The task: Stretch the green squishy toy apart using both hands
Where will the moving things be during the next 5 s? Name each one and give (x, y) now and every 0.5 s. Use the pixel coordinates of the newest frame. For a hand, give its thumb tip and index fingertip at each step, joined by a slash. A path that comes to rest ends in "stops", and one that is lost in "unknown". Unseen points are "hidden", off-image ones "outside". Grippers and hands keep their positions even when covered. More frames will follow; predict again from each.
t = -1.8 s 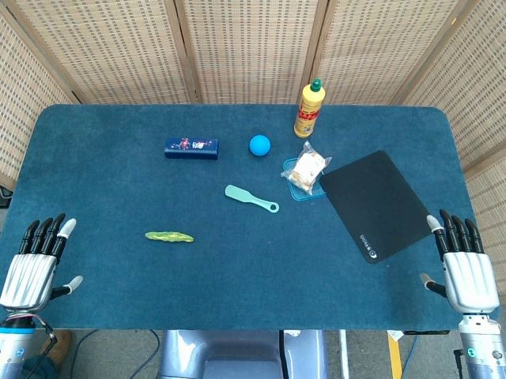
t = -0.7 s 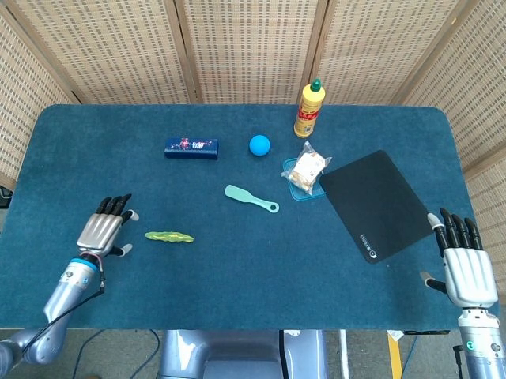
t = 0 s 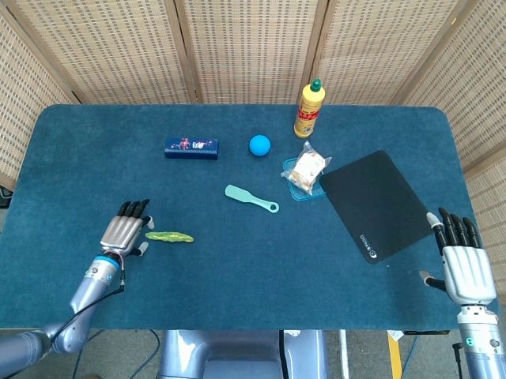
green squishy toy: (169, 237) (169, 237) (169, 239) (167, 237) (167, 235) (195, 227) (238, 224) (265, 228) (279, 232) stops
left robot hand: (146, 243)/(152, 228) (156, 243)/(161, 231) (156, 242)/(157, 235) (154, 240)/(155, 234) (155, 237)/(155, 232) (184, 232)/(184, 226) (229, 229)/(228, 223) (256, 231)/(255, 225) (269, 235)/(268, 229) stops
right robot hand: (421, 272)/(429, 214) (422, 272)/(430, 213) (421, 272)/(429, 213) (421, 272)/(429, 213) (418, 270)/(423, 213) (387, 259)/(383, 209) (340, 247)/(330, 208) (308, 243)/(297, 212) (296, 242)/(287, 216) (291, 240)/(286, 222) (290, 237)/(287, 226)

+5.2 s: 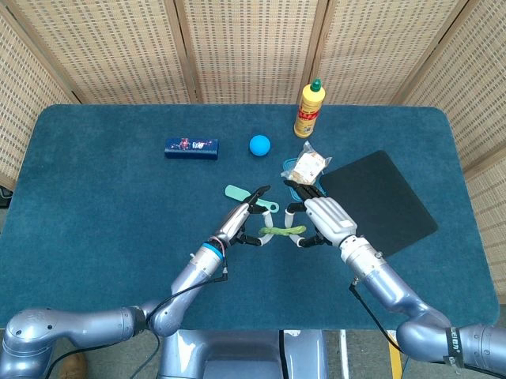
green squishy toy: (282, 231) (283, 230) (277, 216) (267, 202) (251, 190) (241, 188) (237, 190) (241, 201) (261, 206) (457, 255) (476, 264)
left robot hand: (272, 234)/(270, 228) (270, 234)/(270, 228) (251, 221)/(248, 216) (205, 205)/(203, 199) (148, 186)/(145, 182) (85, 171)/(77, 170) (37, 161)/(28, 161) (11, 157)/(2, 156) outside outside (9, 161)/(1, 162)
right robot hand: (291, 235)/(288, 227) (295, 233)/(293, 227) (308, 217)/(307, 212) (330, 206)/(329, 201) (353, 200)/(353, 195) (391, 197)/(390, 193) (427, 204)/(427, 199) (453, 212)/(452, 208) (497, 223)/(499, 218) outside outside

